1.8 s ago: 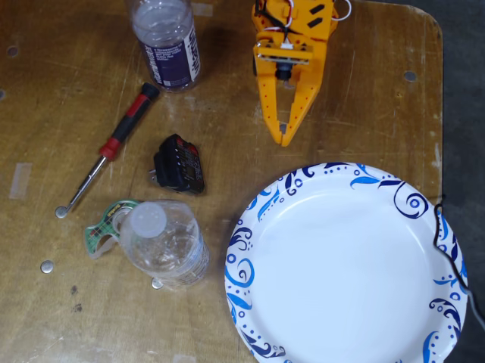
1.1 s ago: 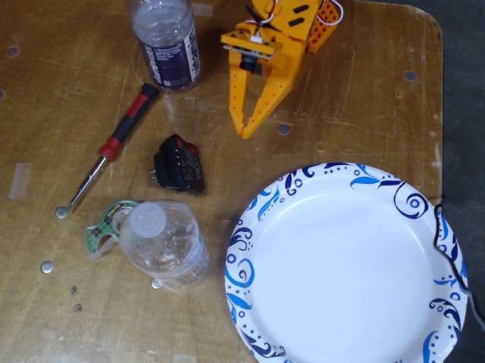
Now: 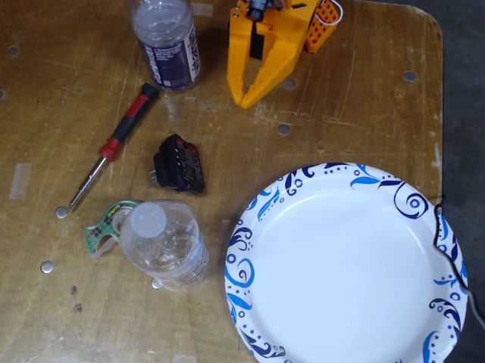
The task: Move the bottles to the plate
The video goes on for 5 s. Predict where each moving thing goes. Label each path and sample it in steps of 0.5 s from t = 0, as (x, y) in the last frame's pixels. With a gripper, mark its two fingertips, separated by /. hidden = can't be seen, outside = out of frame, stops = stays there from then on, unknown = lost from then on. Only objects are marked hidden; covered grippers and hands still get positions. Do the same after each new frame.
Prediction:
clear water bottle: (165, 244) (165, 244) (165, 244) (165, 244) (165, 244) (165, 244) (165, 244) (165, 244) (165, 243) (161, 241) (156, 239)
gripper: (238, 98)/(238, 98) (238, 75)/(211, 74) (235, 117)/(194, 113) (214, 176)/(160, 167) (200, 219)/(148, 206) (190, 247)/(139, 234) (164, 245)/(115, 229) (159, 264)/(110, 246) (158, 265)/(133, 256) (133, 253)/(120, 248) (131, 251)/(119, 246)

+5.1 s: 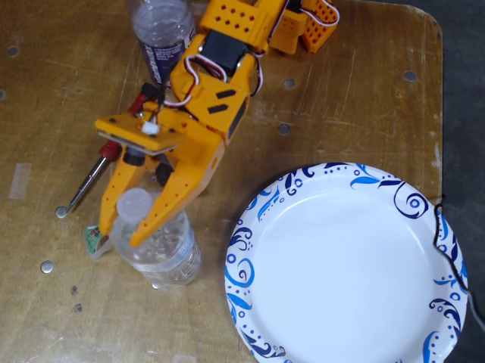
clear water bottle: (155, 238) (217, 222) (339, 191) (371, 182) (395, 190) (396, 208) (390, 209) (385, 210) (383, 209) (380, 210) (391, 212)
gripper: (128, 244)/(115, 239) (206, 198)/(188, 197) (366, 180)/(345, 185) (427, 177)/(409, 183) (443, 181)/(426, 188) (448, 204)/(431, 211) (436, 209)/(419, 214) (430, 210)/(413, 216) (424, 211)/(401, 218) (425, 212)/(398, 221) (451, 205)/(395, 227)

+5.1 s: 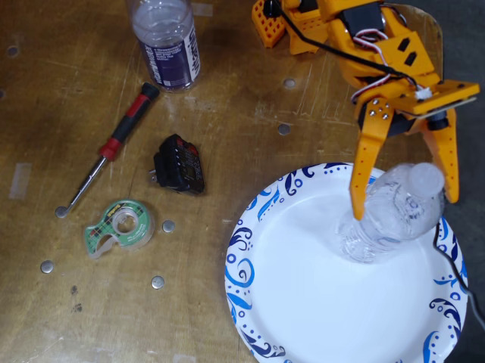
gripper: (453, 204)/(394, 227) outside/(421, 217) (364, 111)/(306, 132) (268, 30)/(250, 32) outside outside outside outside outside outside outside

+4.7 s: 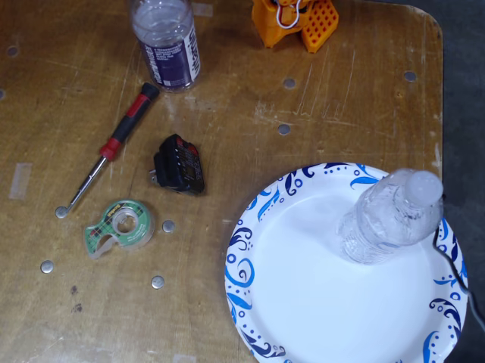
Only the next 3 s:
purple-labeled vitaminwater bottle: (165, 41) (165, 41) (165, 41) (165, 41) (166, 42) (153, 40) (132, 36)
red and black screwdriver: (115, 144) (115, 144) (115, 144) (115, 144) (115, 144) (107, 143) (94, 141)

